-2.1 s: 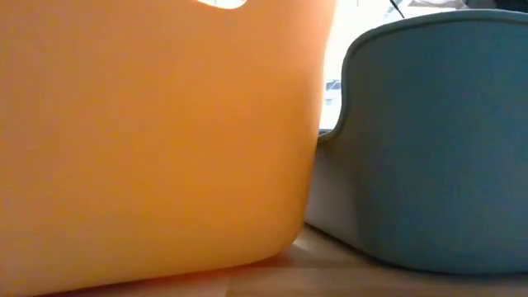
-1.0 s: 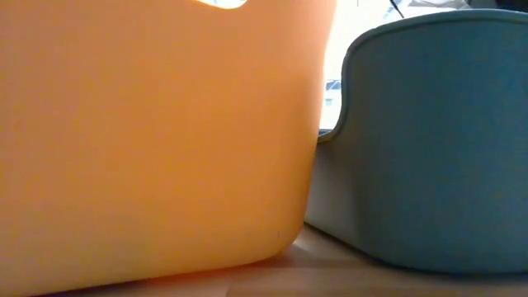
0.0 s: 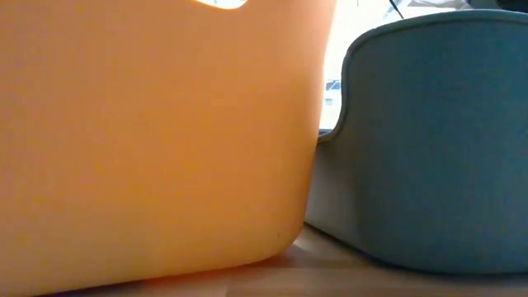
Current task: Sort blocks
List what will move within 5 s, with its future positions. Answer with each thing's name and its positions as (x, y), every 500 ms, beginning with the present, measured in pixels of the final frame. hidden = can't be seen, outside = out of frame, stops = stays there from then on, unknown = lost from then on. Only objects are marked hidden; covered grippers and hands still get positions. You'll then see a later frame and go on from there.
grey fabric bin: (432, 148) (432, 148) (432, 148) (449, 155) stops

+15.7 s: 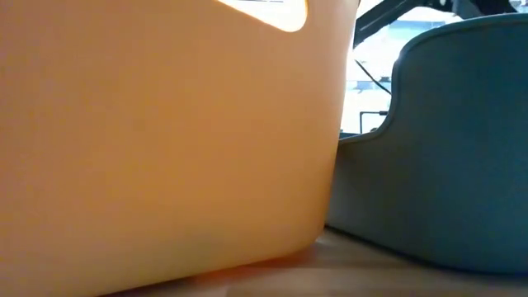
orange plastic bin: (172, 138) (172, 138) (172, 138) (170, 137) (163, 135) (163, 135) (159, 134) stops

